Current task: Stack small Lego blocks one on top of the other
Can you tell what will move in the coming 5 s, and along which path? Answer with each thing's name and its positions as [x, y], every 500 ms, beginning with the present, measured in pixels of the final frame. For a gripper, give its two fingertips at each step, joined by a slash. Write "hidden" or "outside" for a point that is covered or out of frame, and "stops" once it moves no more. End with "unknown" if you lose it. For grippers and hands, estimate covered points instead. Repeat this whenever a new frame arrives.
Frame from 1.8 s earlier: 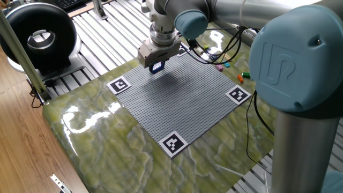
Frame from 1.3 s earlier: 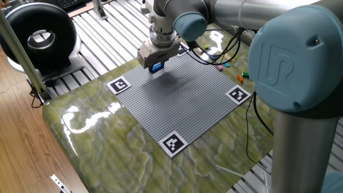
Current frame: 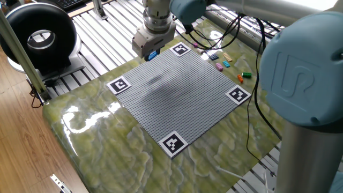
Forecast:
blue Lego brick: [152, 55] [154, 57] [155, 60] [156, 62] [158, 64] stops
gripper: [151, 57]/[153, 56] [154, 59]/[156, 58] [154, 61]/[156, 60] [154, 63]/[156, 62] [156, 65]/[158, 64] stops

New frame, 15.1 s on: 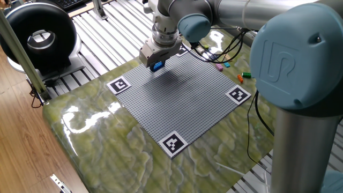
gripper: [152, 68]/[161, 64] [152, 68]/[161, 64] [152, 68]/[161, 64] [151, 67]/[160, 63] [148, 68]/[162, 62] [149, 66]/[162, 60] [148, 65]/[160, 57] [138, 65]/[148, 56] [136, 65]/[145, 56] [141, 68]/[149, 59] [143, 69]/[152, 59]

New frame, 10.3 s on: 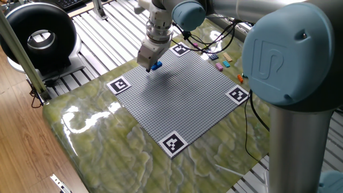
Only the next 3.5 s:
gripper: [147, 71]/[153, 64] [148, 70]/[155, 64] [149, 67]/[155, 61] [156, 59]/[162, 52] [179, 61]/[184, 54] [190, 66]/[194, 58] [186, 62]/[187, 61] [179, 61]/[180, 60]

